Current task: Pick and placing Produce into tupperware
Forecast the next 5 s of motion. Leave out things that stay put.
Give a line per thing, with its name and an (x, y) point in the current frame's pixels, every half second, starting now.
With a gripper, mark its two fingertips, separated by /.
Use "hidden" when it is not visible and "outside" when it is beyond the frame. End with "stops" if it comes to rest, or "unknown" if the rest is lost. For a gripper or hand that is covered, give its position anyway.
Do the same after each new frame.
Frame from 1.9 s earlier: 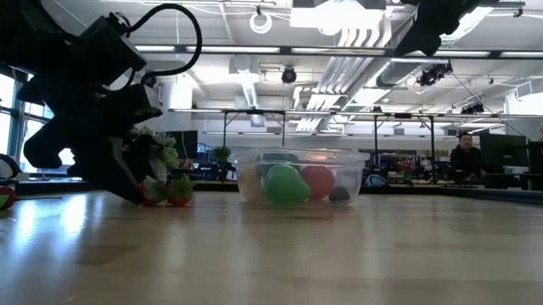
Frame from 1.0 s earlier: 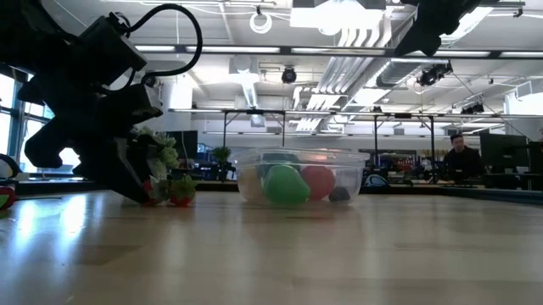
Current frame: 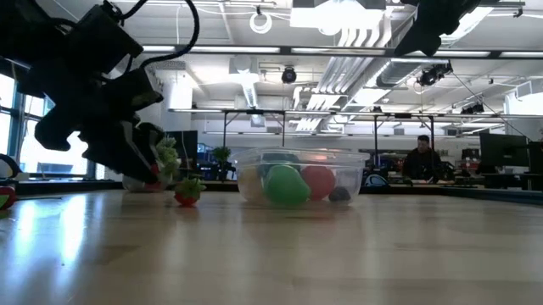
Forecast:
red strawberry with green leaves: (158, 175) (184, 97) (243, 62) (283, 124) (295, 146) (295, 164) hidden hidden hidden hidden hidden
robot's left gripper: (166, 182)/(156, 182) (193, 103)/(185, 98) (250, 69)/(248, 61) (285, 131)/(286, 122) (294, 153)/(294, 145) (293, 155)/(293, 146) (286, 155)/(287, 144) (270, 112)/(269, 97) (240, 70)/(233, 57) (195, 132)/(189, 123) (187, 163)/(180, 151)

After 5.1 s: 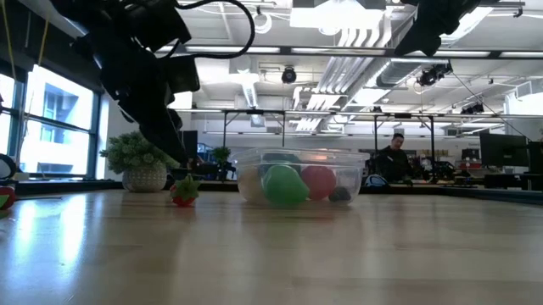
red strawberry with green leaves: (184, 191) (184, 191) (187, 191) (190, 191) (191, 191) (193, 191) (194, 191) (207, 140) (219, 89) (244, 109) (269, 129)
robot's left gripper: (186, 163)/(178, 150) (191, 187)/(180, 186) (192, 203)/(183, 206) (193, 204)/(184, 206) (192, 204)/(186, 206) (191, 205)/(186, 206) (192, 204)/(188, 206) (196, 192)/(192, 191) (227, 99)/(224, 93) (272, 55)/(272, 46) (296, 130)/(297, 121)

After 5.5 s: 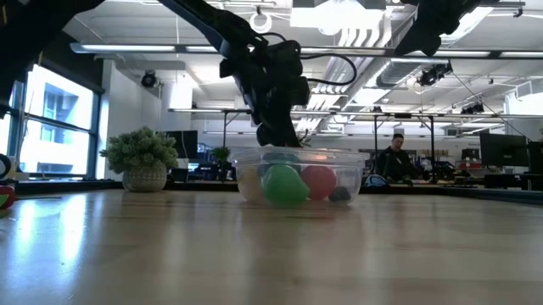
clear plastic container: (300, 177) (294, 177) (284, 176) (281, 176) stops
bright green fruit: (284, 186) (279, 185) (272, 185) (271, 185) stops
large round red fruit: (317, 182) (314, 182) (307, 182) (304, 182) stops
pale yellow produce: (252, 184) (245, 183) (235, 183) (233, 183) stops
small dark berry: (339, 195) (336, 195) (329, 194) stops
dark green vegetable: (279, 174) (274, 173) (267, 173) (264, 173) stops
robot's left gripper: (294, 155)/(295, 148) (293, 161)/(294, 157) (289, 178)/(289, 175) (289, 178)/(290, 175) (289, 168)/(290, 163) (277, 127)/(278, 119) (238, 74)/(235, 63) (187, 82)/(186, 73) (140, 78)/(134, 65) (104, 108)/(98, 98) (55, 138)/(49, 126)

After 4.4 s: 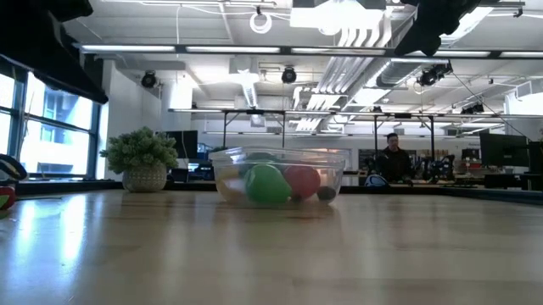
small red fruit: (3, 198) (3, 198) (3, 198) (3, 198) (3, 198) (3, 198) (3, 198) (4, 198) (5, 198) (7, 198) (30, 180)
robot's left gripper: (108, 101)/(98, 92) (70, 131)/(66, 119) (28, 160)/(19, 154) (4, 181)/outside (8, 184)/outside (7, 191)/outside (8, 199)/outside (6, 199)/outside (6, 207)/outside (6, 208)/outside (20, 200)/(13, 203)

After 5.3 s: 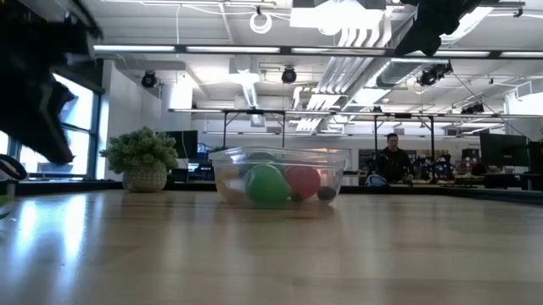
small red fruit: (61, 155) (165, 118) (269, 80) (281, 119) (291, 138) (294, 150) hidden hidden hidden hidden hidden
robot's left gripper: (72, 162)/(67, 164) (202, 48)/(204, 46) (277, 88)/(278, 82) (292, 142)/(292, 138) (297, 151)/(298, 148) (296, 153)/(297, 147) (285, 130)/(285, 121) (203, 77)/(196, 65) (73, 98)/(28, 84) (44, 82)/outside (21, 141)/outside

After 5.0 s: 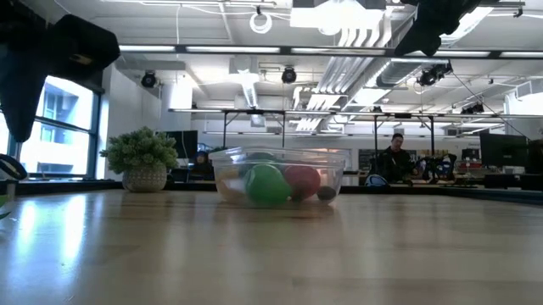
red strawberry with green leaves: hidden hidden hidden hidden hidden hidden (39, 176) (208, 42) (256, 71) (282, 110) (277, 155)
robot's left gripper: (21, 141)/outside outside outside outside outside outside (64, 182)/(17, 195) (229, 45)/(216, 51) (296, 25)/(298, 23) (285, 121)/(288, 116) (281, 156)/(284, 153)

